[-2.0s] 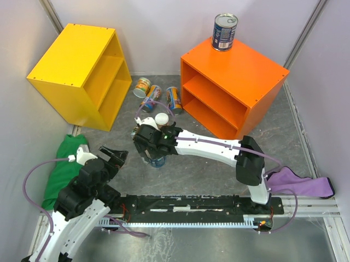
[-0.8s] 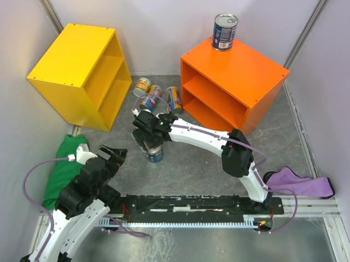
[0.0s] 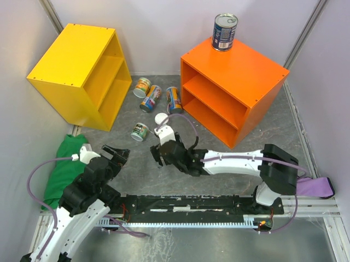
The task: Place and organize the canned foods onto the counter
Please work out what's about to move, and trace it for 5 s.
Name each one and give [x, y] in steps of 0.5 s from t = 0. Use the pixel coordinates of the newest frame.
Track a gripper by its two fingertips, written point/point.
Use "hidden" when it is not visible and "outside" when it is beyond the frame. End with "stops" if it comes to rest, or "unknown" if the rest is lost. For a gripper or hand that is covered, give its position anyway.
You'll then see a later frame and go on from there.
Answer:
large blue soup can: hidden [166, 161] [167, 164] [168, 168] [170, 171] [170, 171] [169, 170] [167, 161] [169, 159] [171, 157] [172, 157]
robot's left gripper: [118, 163]/[128, 150] [120, 163]/[130, 151] [121, 163]/[130, 151] [121, 163]/[130, 150] [121, 163]/[130, 150] [121, 163]/[129, 150] [121, 163]/[129, 150] [121, 162]/[129, 149] [122, 160]/[131, 147] [122, 160]/[132, 147] [124, 160]/[134, 147]
robot's right gripper: [157, 155]/[171, 146] [165, 173]/[180, 165] [167, 180]/[183, 172] [164, 177]/[181, 168] [159, 166]/[176, 158] [162, 171]/[179, 162] [161, 169]/[176, 162] [158, 157]/[173, 149] [162, 156]/[177, 147] [160, 153]/[175, 144] [163, 153]/[177, 144]

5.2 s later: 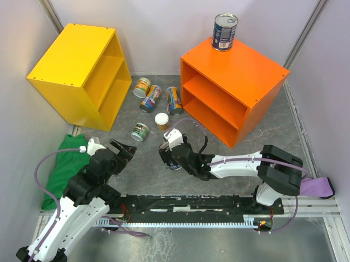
large blue soup can: [172, 158] [174, 162] [175, 164] [177, 165] [177, 165] hidden hidden hidden hidden hidden [201, 74]
robot's left gripper: [125, 160]/[135, 148] [126, 161]/[136, 148] [127, 161]/[138, 149] [128, 161]/[139, 148] [130, 160]/[140, 148] [132, 158]/[142, 146] stops
robot's right gripper: [164, 154]/[178, 145] [167, 161]/[181, 151] [167, 163]/[183, 153] [167, 165]/[183, 156] [169, 167]/[185, 158] [167, 169]/[183, 160] [162, 167]/[178, 157] [156, 154]/[174, 143] [161, 117]/[181, 108] [171, 89]/[194, 81] [192, 63]/[217, 58]

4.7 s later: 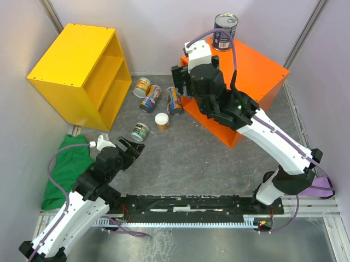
large blue soup can: [191, 85] [210, 65] [215, 60] [214, 56] [212, 52] [211, 48] [209, 48] stops
robot's left gripper: [133, 156]/[143, 145] [133, 156]/[143, 145] [134, 154]/[144, 143] [135, 153]/[146, 142] [135, 150]/[148, 141] [135, 149]/[147, 139] [134, 148]/[147, 138] [134, 149]/[146, 139] [132, 150]/[144, 140] [132, 152]/[144, 142] [132, 153]/[143, 143]
robot's right gripper: [180, 77]/[204, 71] [202, 54]/[228, 51] [209, 50]/[232, 50] [209, 42]/[232, 44] [205, 35]/[226, 37] [202, 34]/[224, 34] [200, 34]/[221, 34] [198, 34]/[219, 34] [195, 37]/[217, 36] stops

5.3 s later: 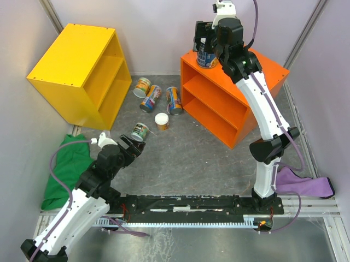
robot's left gripper: [132, 153]/[143, 143] [132, 154]/[144, 144] [133, 155]/[145, 145] [134, 154]/[146, 144] [134, 153]/[146, 143] [134, 153]/[146, 142] [135, 153]/[147, 143] [137, 148]/[149, 139] [135, 147]/[147, 138] [133, 150]/[145, 140] [132, 152]/[144, 143]
robot's right gripper: [195, 39]/[217, 38] [195, 39]/[216, 37] [195, 38]/[217, 36] [196, 37]/[218, 34] [197, 30]/[220, 27] [212, 20]/[238, 19] [224, 49]/[238, 49] [185, 97]/[201, 92] [164, 112]/[180, 105] [159, 109]/[174, 102] [167, 103]/[181, 97]

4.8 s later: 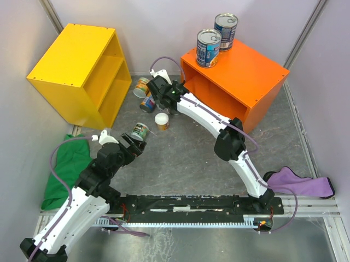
tall orange and blue can: [174, 100] [174, 100] [174, 100] [174, 100] [174, 100] [175, 105] [178, 121] [178, 143] [176, 159] stops
robot's right gripper: [166, 104]/[180, 98] [168, 102]/[181, 97] [167, 106]/[180, 100] [168, 108]/[180, 103] [171, 108]/[180, 104] [172, 111]/[182, 107] [177, 125]/[186, 121] [180, 149]/[189, 144] [169, 170]/[182, 161] [165, 159]/[181, 149] [164, 154]/[179, 145]

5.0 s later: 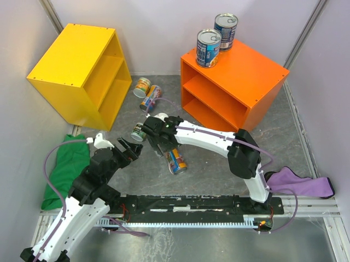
tall orange and blue can: [176, 161] [176, 161] [175, 161] [174, 161] [172, 162] [170, 160] [166, 153] [175, 153] [179, 151] stops
robot's right gripper: [164, 154]/[179, 145] [164, 156]/[178, 148] [166, 154]/[175, 149] [162, 158]/[175, 151] [162, 158]/[173, 151] [159, 154]/[171, 148] [158, 146]/[171, 140] [169, 147]/[182, 141] [171, 148]/[183, 141] [171, 150]/[185, 143] [171, 150]/[187, 143]

